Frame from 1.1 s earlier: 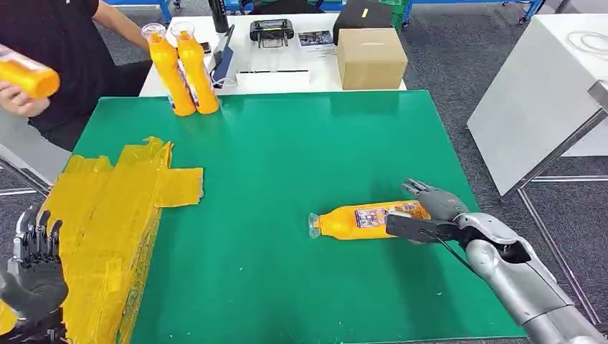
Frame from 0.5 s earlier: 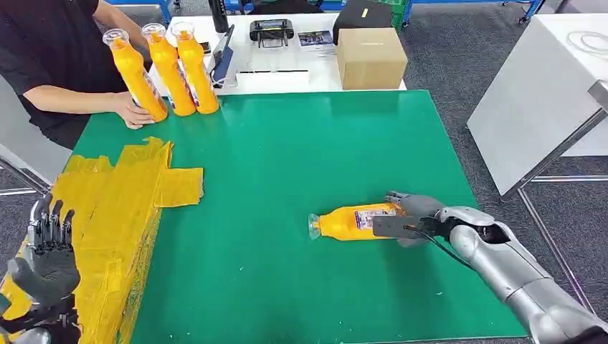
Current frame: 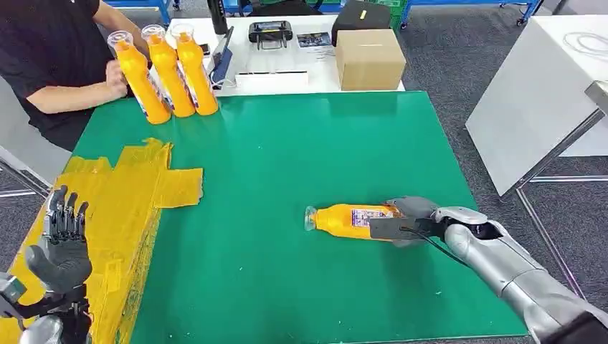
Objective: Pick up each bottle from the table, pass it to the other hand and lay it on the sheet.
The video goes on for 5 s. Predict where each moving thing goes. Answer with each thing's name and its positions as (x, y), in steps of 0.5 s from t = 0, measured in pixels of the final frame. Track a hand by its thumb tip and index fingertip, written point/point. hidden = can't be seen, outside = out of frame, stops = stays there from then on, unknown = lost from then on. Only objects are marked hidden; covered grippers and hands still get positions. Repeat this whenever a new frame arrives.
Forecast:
orange juice bottle: (367, 221) (344, 212) (311, 204) (260, 203) (208, 214) (200, 221) (163, 235) (158, 244) (152, 253) (149, 258) (154, 258)
left robot hand: (30, 250)/(53, 193) (27, 258)/(51, 201) (60, 258)/(86, 207) (112, 259)/(127, 209) (173, 263)/(162, 207) (197, 271)/(172, 209) (195, 269)/(176, 201) (194, 272)/(175, 214) (192, 274)/(175, 228) (192, 277)/(176, 235) (198, 271)/(186, 236)
right robot hand: (393, 242)/(386, 202) (371, 237)/(370, 197) (330, 241)/(340, 195) (280, 250)/(294, 196) (237, 261)/(247, 204) (229, 266)/(237, 213) (203, 277)/(208, 222) (199, 281)/(203, 231) (195, 285)/(197, 239) (192, 287)/(194, 243) (188, 301)/(183, 233)
human hand: (121, 63)/(130, 67) (149, 72)/(160, 80) (149, 71)/(160, 79) (149, 70)/(160, 78) outside outside outside outside outside outside outside

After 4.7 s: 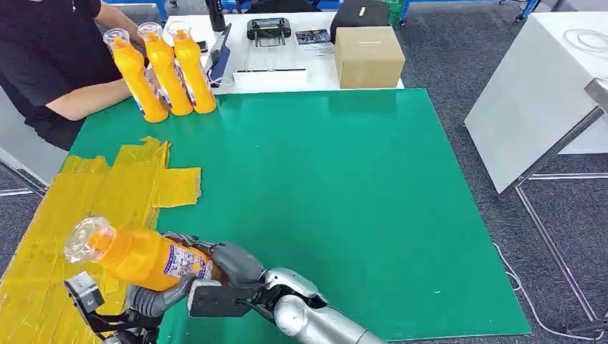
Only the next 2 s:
orange juice bottle: (148, 258) (159, 258) (132, 251) (131, 267) (137, 244)
left robot hand: (193, 277)/(177, 236) (201, 266)/(193, 236) (150, 269)/(144, 228) (137, 286)/(142, 243) (141, 275)/(134, 227)
right robot hand: (192, 288)/(193, 243) (186, 310)/(177, 226) (224, 291)/(210, 221) (242, 278)/(219, 215) (243, 269)/(216, 207)

